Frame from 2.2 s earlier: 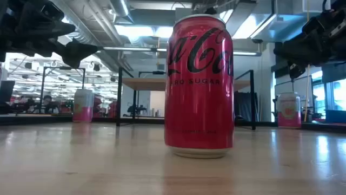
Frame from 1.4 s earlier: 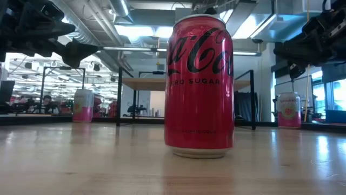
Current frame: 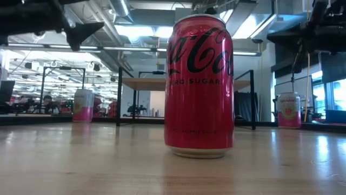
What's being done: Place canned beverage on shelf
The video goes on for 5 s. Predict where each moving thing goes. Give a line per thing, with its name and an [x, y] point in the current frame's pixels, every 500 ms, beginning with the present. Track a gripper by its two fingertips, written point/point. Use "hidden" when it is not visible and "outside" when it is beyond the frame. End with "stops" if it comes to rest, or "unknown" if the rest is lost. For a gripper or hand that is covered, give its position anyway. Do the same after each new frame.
slim silver can: hidden hidden hidden hidden hidden hidden hidden [215, 21] [230, 45] [229, 59] [229, 61]
robot's left gripper: [106, 23]/outside [122, 26]/[121, 3] [122, 23]/outside [122, 22]/outside [122, 22]/outside [122, 23]/outside [122, 27]/outside [121, 31]/[121, 3] [120, 35]/[122, 9] stops
robot's right gripper: [266, 35]/[266, 35] [236, 15]/[236, 15] [208, 23]/[210, 35] [192, 31]/[200, 50] [183, 55]/[191, 70] [182, 70]/[191, 80] [186, 37]/[189, 48] [214, 1]/[211, 11] [228, 25]/[225, 32] [226, 40]/[223, 47] [226, 46]/[223, 52]

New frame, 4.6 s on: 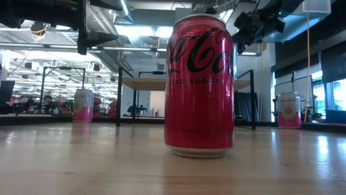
robot's left gripper: [119, 36]/[122, 10] [119, 36]/[122, 10] [119, 33]/[122, 7] [122, 19]/outside outside outside outside outside outside outside outside
robot's right gripper: [226, 42]/[223, 49] [225, 45]/[223, 53] [222, 26]/[220, 39] outside outside outside outside outside outside outside outside

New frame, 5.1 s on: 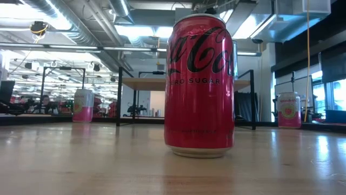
slim silver can: hidden hidden [130, 1] [131, 9] [147, 12] [161, 8] [201, 4] [222, 17] [232, 39] [234, 50] [232, 55]
robot's right gripper: outside outside outside outside outside outside outside [208, 11]/[208, 22] [223, 33]/[223, 42] [224, 39]/[223, 46] [222, 48]/[223, 54]

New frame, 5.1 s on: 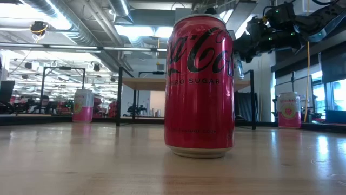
red Coca-Cola Zero can: [200, 86] [200, 86] [200, 86] [200, 86] [200, 86] [200, 86] [200, 86] [200, 86] [217, 86] [223, 78] [218, 66]
robot's left gripper: outside outside outside outside outside [113, 7]/outside [130, 44]/[120, 2] [171, 102]/[177, 83] [200, 98]/[215, 72] [200, 96]/[216, 68] [198, 85]/[212, 49]
robot's right gripper: [222, 49]/[222, 54] [222, 49]/[224, 57] [224, 38]/[226, 46] [226, 11]/[226, 22] outside outside [262, 32]/[237, 65] [248, 66]/[227, 91] [232, 74]/[216, 96] [223, 57]/[208, 84] [217, 47]/[206, 75]

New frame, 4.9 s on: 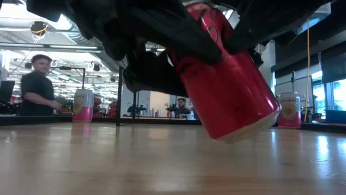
red Coca-Cola Zero can: [222, 74] [201, 37] [187, 8] [171, 2] hidden hidden hidden [197, 14] [202, 35] [207, 56] [209, 64]
robot's left gripper: [200, 90]/[215, 55] [180, 53]/[186, 6] [171, 3]/outside outside outside outside outside [194, 22]/[202, 14] [201, 62]/[209, 56] [203, 66]/[212, 60] [203, 67]/[213, 60]
robot's right gripper: [219, 53]/[208, 80] [199, 1]/[191, 41] outside outside outside outside outside outside outside outside outside

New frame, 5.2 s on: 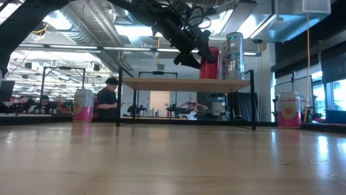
robot's left gripper: [203, 66]/[214, 59] [200, 50]/[212, 40] [185, 13]/outside [147, 0]/outside outside outside outside outside outside outside outside

